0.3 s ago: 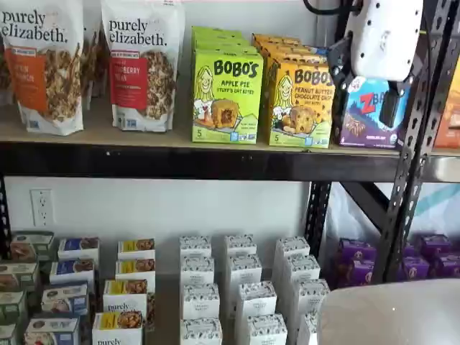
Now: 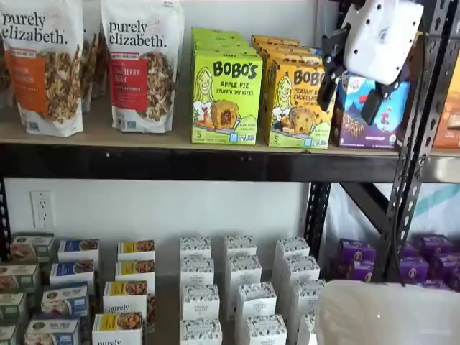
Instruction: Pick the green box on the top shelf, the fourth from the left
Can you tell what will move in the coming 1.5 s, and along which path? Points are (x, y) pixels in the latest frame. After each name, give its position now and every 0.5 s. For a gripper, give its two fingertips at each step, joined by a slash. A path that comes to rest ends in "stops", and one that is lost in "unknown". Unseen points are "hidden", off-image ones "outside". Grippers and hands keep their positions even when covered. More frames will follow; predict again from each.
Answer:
white robot gripper with black fingers: (324, 110)/(367, 124) (324, 108)/(366, 121) (315, 98)/(357, 110) (298, 83)/(339, 93)

